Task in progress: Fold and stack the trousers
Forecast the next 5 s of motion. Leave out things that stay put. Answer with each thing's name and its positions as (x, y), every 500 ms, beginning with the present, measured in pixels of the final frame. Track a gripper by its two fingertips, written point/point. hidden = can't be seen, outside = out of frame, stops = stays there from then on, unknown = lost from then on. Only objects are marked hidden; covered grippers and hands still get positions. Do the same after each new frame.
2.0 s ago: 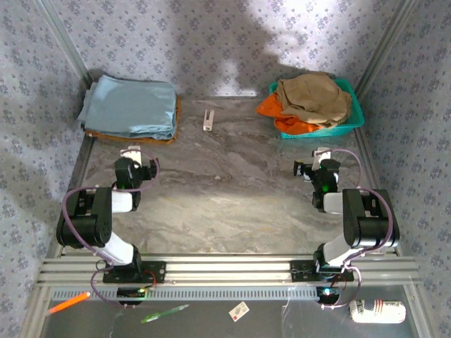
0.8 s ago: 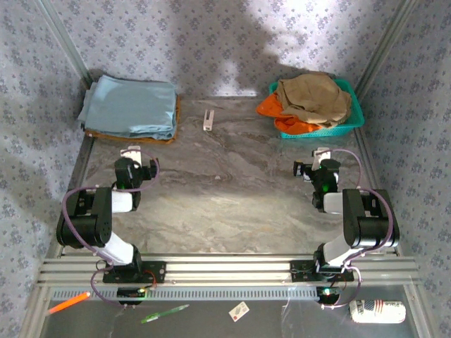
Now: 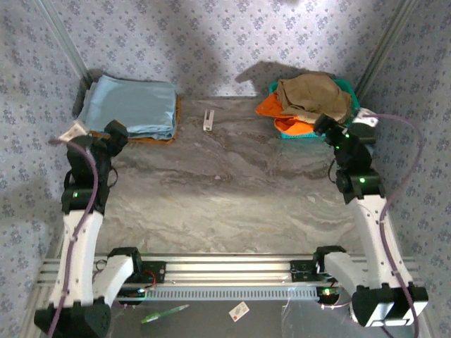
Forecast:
tan trousers: (314, 99) (314, 99) (313, 98) (313, 97) (314, 93) (296, 117) (270, 158) (245, 195) (249, 188) stops
robot's left gripper: (95, 144)/(115, 124) (132, 185)/(146, 169) (139, 191)/(153, 177) (141, 191)/(154, 177) (145, 182)/(158, 168) (147, 180)/(160, 167) (143, 182)/(157, 169) (167, 190)/(188, 185) (204, 231)/(224, 245) (212, 235)/(230, 248) (219, 240)/(232, 251)
robot's right gripper: (324, 117)/(350, 130) (324, 113)/(345, 130) (320, 111)/(330, 126) (326, 115)/(326, 115) (323, 69)/(323, 69) (305, 49)/(305, 49) (241, 112)/(254, 107) (262, 142)/(281, 143) (276, 185)/(292, 190) (258, 217)/(266, 218) (254, 230)/(261, 230)

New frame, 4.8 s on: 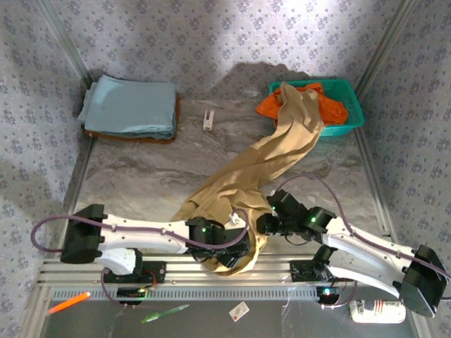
tan trousers: (249, 187) (251, 186) (257, 177) (255, 166) (244, 165) (238, 173) (232, 179) (230, 181) (234, 187) (232, 190) (229, 191)
robot's left gripper: (220, 240)/(236, 253) (215, 236)/(215, 236) (193, 198)/(193, 198) (154, 164)/(154, 164) (130, 161)/(130, 161) (128, 176)/(128, 176) (138, 179)/(138, 179) (138, 178)/(138, 178) (141, 176)/(141, 176) stops
robot's right gripper: (258, 226)/(263, 226) (253, 233)/(258, 233) (266, 211)/(266, 211) (308, 169)/(308, 169) (329, 162)/(329, 162) (278, 182)/(301, 185) (290, 144)/(303, 155) (293, 141)/(293, 141) (282, 161)/(282, 161) (245, 167)/(245, 167) (217, 157)/(217, 157)

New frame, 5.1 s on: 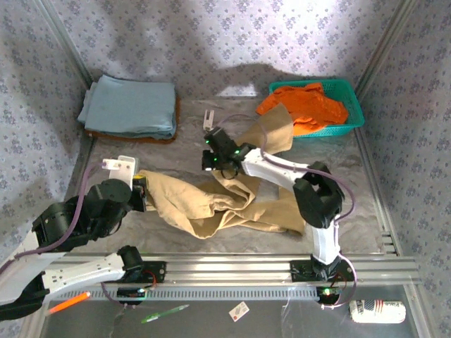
tan trousers: (228, 191) (225, 193) (226, 193) (234, 196) (237, 195) (237, 195) (237, 195) (237, 195) (237, 194) (237, 193) (236, 191)
robot's left gripper: (144, 176)/(144, 176) (146, 176)/(146, 176) (148, 174)/(148, 174) (150, 173)/(150, 173) (152, 177)/(152, 177) stops
robot's right gripper: (207, 161)/(207, 161) (215, 158)/(222, 158) (256, 161)/(256, 161) (285, 172)/(297, 176) (294, 215)/(303, 224) (289, 227)/(297, 240) (289, 221)/(295, 233) (283, 221)/(290, 233) (288, 220)/(290, 226) (293, 213)/(295, 218) (295, 219)/(295, 219)

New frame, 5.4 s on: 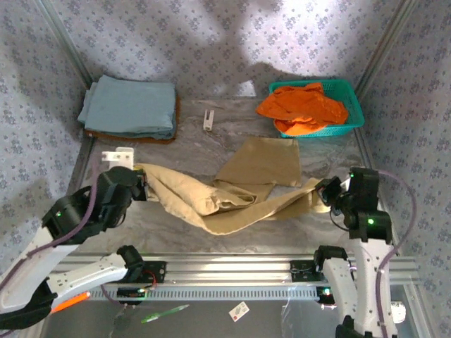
tan trousers: (236, 189) (225, 183) (233, 183) (197, 170) (200, 164) (201, 161) (201, 161) (201, 161) (201, 161) (201, 160) (211, 160)
robot's left gripper: (139, 169)/(139, 169) (110, 170)/(110, 170) (121, 170)/(121, 170) (104, 143)/(104, 143) (103, 152)/(114, 139) (144, 185)/(160, 177) (153, 208)/(169, 201) (160, 202)/(164, 200) (156, 201)/(169, 195) (163, 201)/(169, 199) (166, 193)/(166, 193)
robot's right gripper: (317, 186)/(317, 186) (357, 162)/(358, 162) (345, 146)/(346, 147) (299, 109)/(299, 109) (269, 99)/(279, 106) (256, 155)/(269, 157) (246, 199)/(260, 197) (261, 194)/(261, 194) (263, 188)/(270, 187) (258, 196)/(260, 196) (284, 181)/(284, 181)

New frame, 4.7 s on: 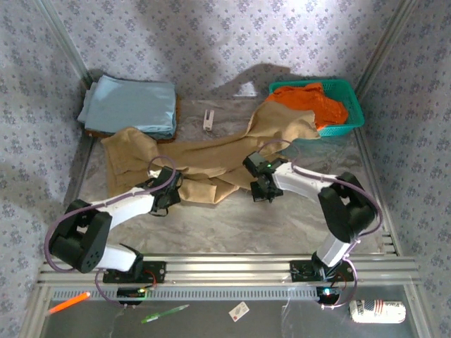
tan trousers: (201, 160) (217, 161) (231, 168) (233, 169) (233, 167) (233, 167) (233, 166) (235, 158) (234, 162) (225, 179) (222, 183)
robot's left gripper: (168, 197)/(168, 197) (158, 183)/(158, 183) (147, 192)/(147, 192) (147, 194)/(147, 194) (153, 185)/(153, 185) (153, 183)/(153, 183) (152, 182)/(152, 182) (142, 167)/(142, 167) (149, 174)/(149, 174) (151, 196)/(167, 190) (167, 211)/(180, 199)
robot's right gripper: (264, 195)/(264, 195) (312, 172)/(313, 172) (355, 178)/(355, 179) (351, 164)/(351, 164) (323, 129)/(334, 139) (317, 175)/(326, 185) (321, 182)/(321, 182) (345, 132)/(345, 132) (361, 151)/(361, 151) (363, 165)/(366, 179) (308, 183)/(314, 191)

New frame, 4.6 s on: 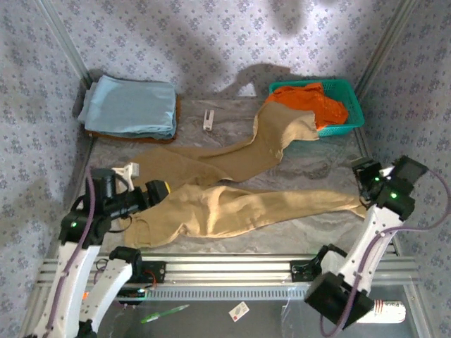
robot's left gripper: (154, 195)/(168, 188) (164, 216)/(177, 203) (160, 211)/(172, 197) (157, 205)/(171, 191) (154, 202)/(167, 189) (153, 201)/(166, 187) (164, 208)/(177, 197) (198, 222)/(210, 221) (182, 219)/(187, 216) (166, 224)/(173, 219) (175, 200)/(186, 193)
robot's right gripper: (355, 164)/(358, 176) (314, 185)/(321, 196) (358, 198)/(363, 213) (358, 199)/(359, 203) (352, 167)/(352, 168) (371, 162)/(371, 163) (363, 193)/(368, 210) (325, 183)/(334, 195) (336, 182)/(343, 195) (325, 175)/(332, 187) (293, 185)/(300, 190)

